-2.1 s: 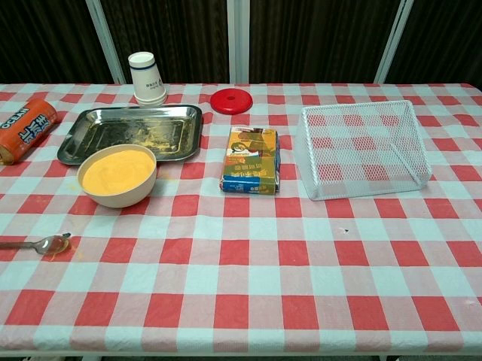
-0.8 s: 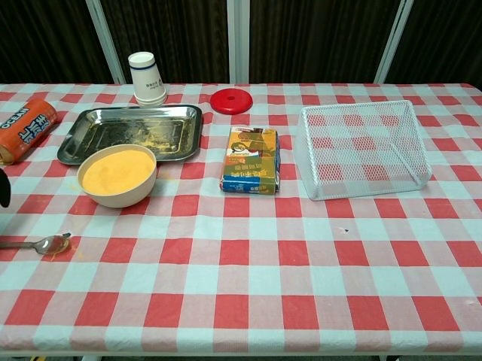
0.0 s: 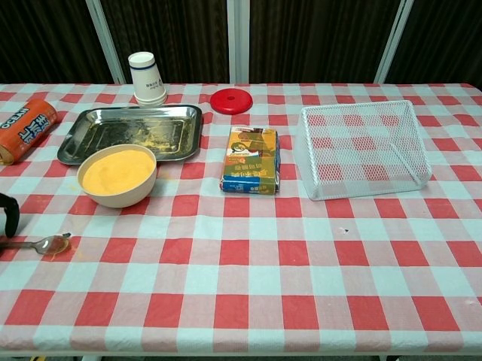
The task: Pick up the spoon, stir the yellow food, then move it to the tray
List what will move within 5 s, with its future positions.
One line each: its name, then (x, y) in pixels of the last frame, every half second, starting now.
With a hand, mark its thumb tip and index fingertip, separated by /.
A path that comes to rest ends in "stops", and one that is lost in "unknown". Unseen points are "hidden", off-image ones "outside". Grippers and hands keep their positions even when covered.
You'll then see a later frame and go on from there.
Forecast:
metal spoon: (29, 245) (25, 249) (32, 188) (82, 155) (102, 159) (98, 160) (97, 163) (97, 164) (96, 162) (90, 155) (89, 145)
five-fingered robot hand: (0, 249)/(10, 235) (0, 249)/(6, 240) (10, 188)/(13, 179) (57, 151)/(65, 143) (75, 155)/(83, 148) (71, 152)/(83, 145) (72, 153)/(86, 145) (74, 157)/(82, 151) (73, 159)/(80, 151) (67, 148)/(75, 141) (67, 129)/(75, 123)

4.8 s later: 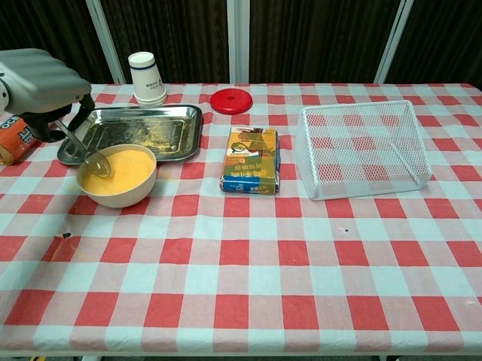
metal spoon: (84, 150) (96, 141) (104, 146) (112, 160) (106, 152) (96, 135) (95, 139) (100, 153) (106, 164) (105, 157) (102, 148)
five-fingered robot hand: (63, 135)/(71, 129) (74, 124)/(81, 117) (83, 130)/(92, 124) (90, 150)/(101, 142) (81, 142)/(89, 134) (69, 121)/(76, 113) (71, 126)/(80, 117) (80, 141)/(89, 133) (84, 153)/(94, 145) (81, 146)/(90, 139) (77, 137)/(84, 129)

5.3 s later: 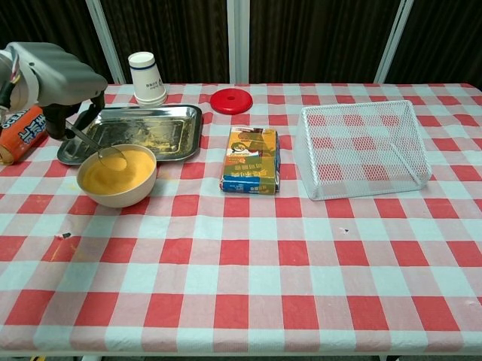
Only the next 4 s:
metal spoon: (98, 147) (98, 142) (102, 128) (110, 120) (112, 126) (116, 127) (115, 120) (114, 105) (115, 104)
five-fingered robot hand: (72, 135)/(79, 127) (71, 128)/(79, 121) (77, 112)/(86, 105) (85, 105)/(96, 96) (89, 111)/(100, 101) (91, 110)/(104, 101) (90, 108)/(101, 99) (92, 103)/(98, 93) (94, 107)/(99, 98)

